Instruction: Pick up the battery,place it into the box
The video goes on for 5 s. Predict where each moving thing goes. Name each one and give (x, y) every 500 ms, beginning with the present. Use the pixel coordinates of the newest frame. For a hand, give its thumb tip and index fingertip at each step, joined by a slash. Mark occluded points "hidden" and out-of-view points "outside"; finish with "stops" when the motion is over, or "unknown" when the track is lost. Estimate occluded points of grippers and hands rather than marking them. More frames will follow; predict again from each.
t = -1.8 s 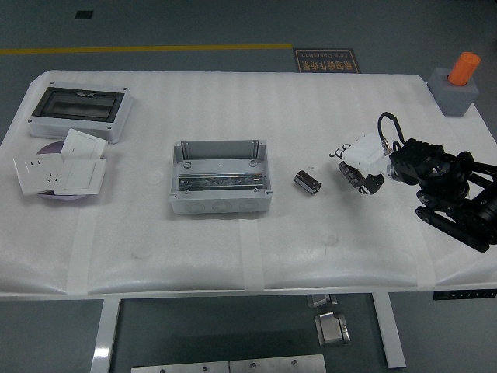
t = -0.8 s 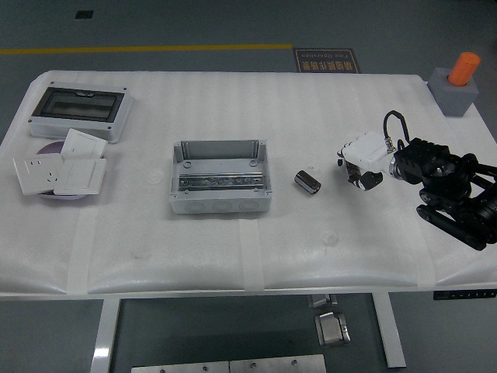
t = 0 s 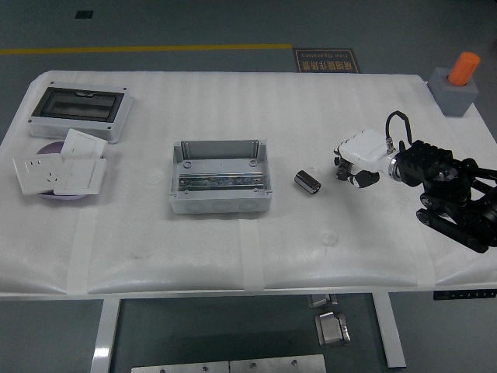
black cylindrical battery: (345, 167) (345, 166) (344, 166) (343, 165) (343, 165) (343, 165) (343, 165) (344, 166) (346, 166) (335, 144) (256, 151)
white five-fingered robot hand: (347, 178)/(337, 162) (348, 180)/(338, 135) (344, 182)/(343, 131) (342, 181)/(345, 131) (339, 181)/(344, 137) (334, 184)/(341, 145) (332, 185)/(339, 148) (335, 182)/(340, 151) (336, 178)/(340, 155) (324, 155)/(329, 132) (246, 165)/(248, 136)

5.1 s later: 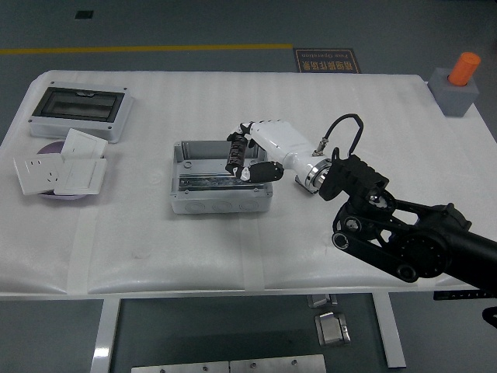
black cylindrical battery: (237, 155) (223, 176) (216, 188) stops
white five-fingered robot hand: (228, 169)/(228, 139) (221, 182)/(219, 130) (245, 185)/(239, 122) (290, 176)/(265, 119) (307, 161)/(277, 136) (314, 165)/(290, 153) (322, 173)/(290, 153) (324, 192)/(287, 159) (324, 199)/(286, 162) (323, 197)/(291, 166) (318, 195)/(294, 171)

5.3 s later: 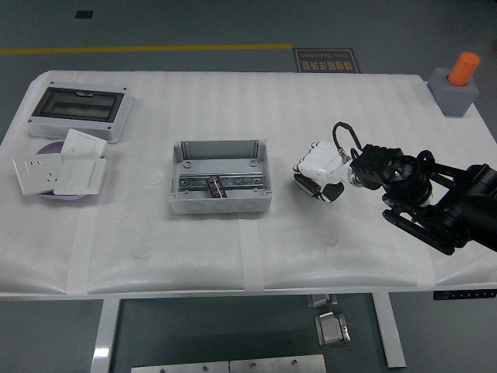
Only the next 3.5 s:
black cylindrical battery: (307, 185) (299, 167) (266, 148) (239, 143) (244, 171) (246, 189) stops
white five-fingered robot hand: (314, 194)/(296, 175) (305, 178)/(289, 156) (271, 163)/(258, 134) (241, 159)/(232, 125) (238, 174)/(235, 123) (263, 154)/(274, 88) (325, 115)/(355, 53) (395, 76)/(447, 23)

